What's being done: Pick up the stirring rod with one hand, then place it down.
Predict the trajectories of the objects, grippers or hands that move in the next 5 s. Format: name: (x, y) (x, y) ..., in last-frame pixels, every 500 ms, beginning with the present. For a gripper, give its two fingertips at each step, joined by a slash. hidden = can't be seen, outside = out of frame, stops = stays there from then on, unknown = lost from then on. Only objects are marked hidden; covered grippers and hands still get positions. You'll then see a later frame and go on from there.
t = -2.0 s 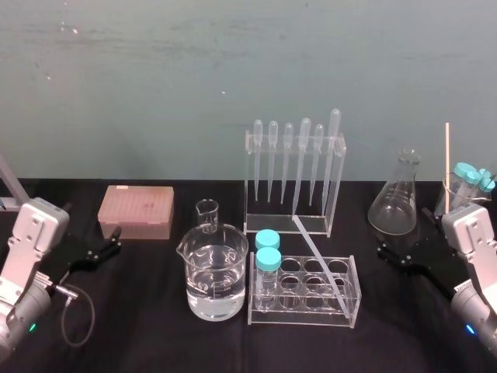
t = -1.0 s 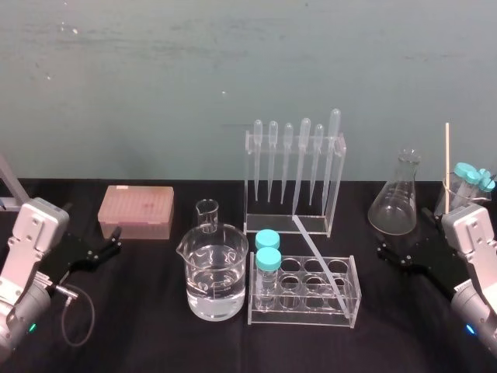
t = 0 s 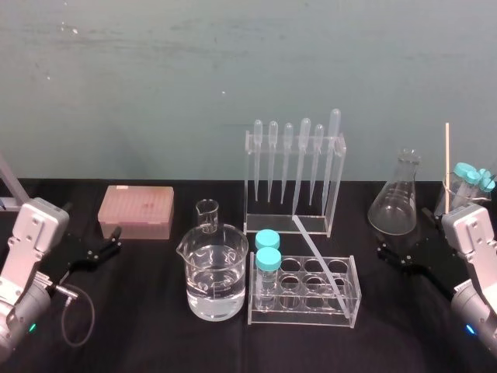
translucent white stirring rod: (322, 267) (322, 267) (322, 267) (322, 267) (322, 267) (322, 267) (322, 267) (323, 266) (335, 209) (347, 182) (355, 195)
robot's right gripper: (377, 233)/(420, 211) (369, 203)/(415, 176) (308, 213)/(346, 173) (284, 241)/(312, 211) (286, 246)/(314, 218) (288, 245)/(312, 220) (294, 238)/(306, 226) (302, 235)/(304, 232) (316, 187)/(319, 184) (343, 140)/(346, 137) (348, 162)/(351, 159)

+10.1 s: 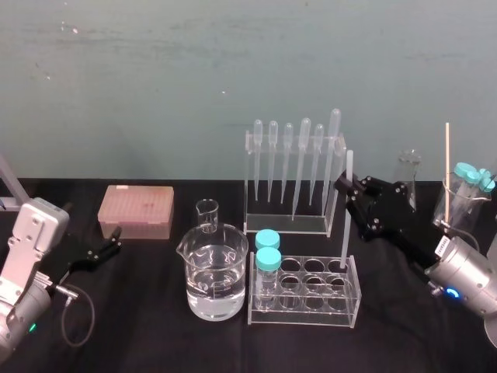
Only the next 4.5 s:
translucent white stirring rod: (347, 209) (338, 230) (329, 251) (327, 258) (326, 261) stops
robot's right gripper: (338, 176)/(341, 173) (327, 197)/(329, 194) (314, 218)/(316, 215) (309, 233)/(311, 230) (308, 233)/(311, 230) (300, 239)/(313, 221) (302, 234)/(325, 203) (373, 185)/(408, 167) (375, 214)/(410, 200) (376, 210)/(410, 196)

